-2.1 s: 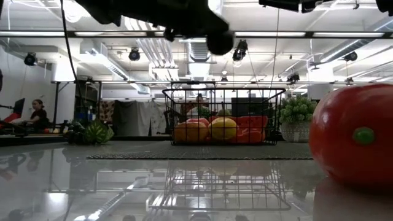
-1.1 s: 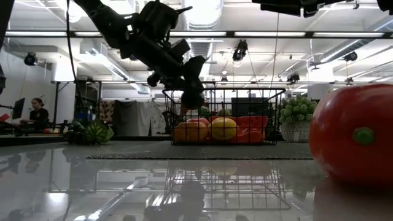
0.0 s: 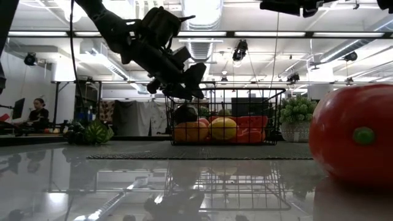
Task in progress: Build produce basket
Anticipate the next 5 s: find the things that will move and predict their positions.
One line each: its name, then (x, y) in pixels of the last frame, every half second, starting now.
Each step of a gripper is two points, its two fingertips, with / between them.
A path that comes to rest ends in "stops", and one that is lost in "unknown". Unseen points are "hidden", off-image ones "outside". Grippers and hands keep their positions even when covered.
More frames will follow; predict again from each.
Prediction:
pale green celery: hidden hidden hidden hidden hidden hidden hidden hidden (372, 75) (317, 35) (271, 17)
robot's left gripper: (192, 98)/(201, 97) (196, 69)/(204, 66) (197, 39)/(204, 34) (197, 39)/(204, 35) (196, 41)/(203, 37) (196, 41)/(203, 38) (196, 41)/(203, 37) (196, 41)/(203, 37) (196, 37)/(203, 33) (189, 3)/outside outside
robot's right gripper: outside/(260, 6) outside/(257, 14) (332, 30)/(332, 61) outside outside outside outside outside outside outside outside

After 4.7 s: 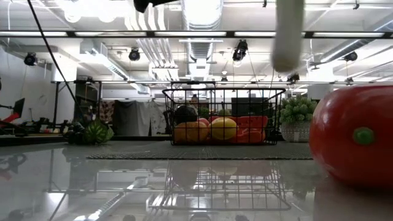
pale green celery: (289, 15) (259, 18) (242, 34) (228, 55) (215, 75) (218, 78) (225, 78) (233, 83) (241, 88) (245, 90) (246, 90)
robot's right gripper: outside outside (240, 15)/(242, 17) (223, 42)/(225, 44) (215, 51)/(218, 54) (216, 49)/(226, 57) (227, 38)/(239, 46) (237, 33)/(249, 41) (249, 38)/(260, 45) (256, 35)/(266, 43) (267, 7)/(269, 19)

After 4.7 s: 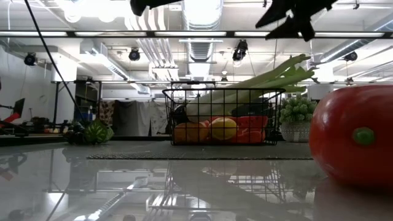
dark avocado: (185, 116) (185, 116) (185, 116) (185, 116) (185, 116) (185, 116) (185, 116) (180, 117) (177, 119) stops
pale green celery: (246, 90) (246, 90) (246, 90) (246, 90) (246, 91) (246, 91) (238, 89) (220, 93) (210, 103) stops
black wire basket: (223, 116) (223, 116) (223, 116) (223, 116) (223, 116) (223, 116) (223, 116) (217, 116) (212, 115) stops
robot's left gripper: outside (220, 3)/outside (249, 52)/(256, 49) (262, 70)/(270, 68) (257, 78)/(266, 76) (259, 78)/(263, 77) (257, 76)/(257, 76) (228, 78)/(228, 78) (229, 79)/(231, 80) (216, 56)/(221, 56) (142, 81)/(143, 84)
robot's right gripper: (257, 27)/(265, 36) (275, 5)/(275, 16) outside outside outside outside outside outside outside outside outside/(292, 1)

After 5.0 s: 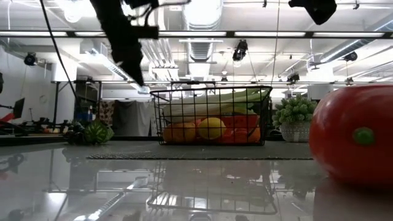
dark avocado: (177, 119) (185, 119) stops
pale green celery: (210, 106) (222, 106) stops
black wire basket: (212, 115) (224, 115) (230, 115) stops
dark grapes with green leaf: (88, 133) (88, 133) (88, 133) (88, 133) (88, 133) (92, 130) (95, 127) (98, 125) hidden hidden (225, 9)
robot's left gripper: (142, 81)/(143, 84) (159, 93)/(160, 94) (154, 93)/(154, 93) (101, 103)/(101, 104) (95, 113)/(82, 119) (101, 127)/(87, 135) (91, 138)/(91, 139) (117, 98)/(117, 98) outside outside outside
robot's right gripper: outside/(292, 1) outside/(292, 2) outside/(291, 6) outside/(290, 10) outside/(290, 10) (295, 1)/(290, 11) (295, 0)/(290, 11) (295, 1)/(290, 12) (295, 4)/(290, 14) outside/(298, 8) outside/(304, 3)

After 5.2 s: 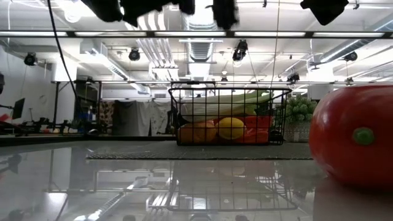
dark grapes with green leaf: (225, 9) (212, 80) (211, 88) (203, 94) (198, 99) stops
red mango with green stem: (365, 136) (365, 136) (365, 136) (365, 136) (365, 136) (365, 136) (368, 135) (364, 134) (358, 134) (344, 133) (292, 90)
robot's left gripper: outside (216, 68)/(216, 68) (213, 73)/(216, 73) (202, 52)/(204, 51) outside outside outside outside outside outside outside
robot's right gripper: outside/(305, 3) outside/(305, 4) outside/(305, 4) (315, 17)/(300, 39) (333, 54)/(301, 73) outside/(322, 84) outside/(336, 125) outside/(354, 128) outside/(334, 136) outside/(318, 145) (360, 118)/(300, 122)

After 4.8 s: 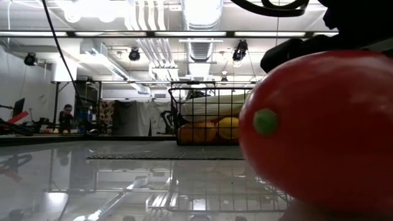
red mango with green stem: (332, 130) (232, 31) (215, 25) (220, 43) (226, 63) (232, 85) (233, 97) stops
robot's left gripper: outside outside outside outside outside outside outside outside (90, 33)/(91, 21) outside outside
robot's right gripper: outside/(327, 155) (239, 40)/(231, 45) (226, 25)/(232, 34) (225, 38)/(232, 45) (240, 66)/(241, 65) (245, 87)/(243, 84) (243, 90)/(241, 85) (244, 62)/(245, 64) (238, 14)/(233, 24) (235, 17)/(229, 27) (236, 12)/(229, 25)

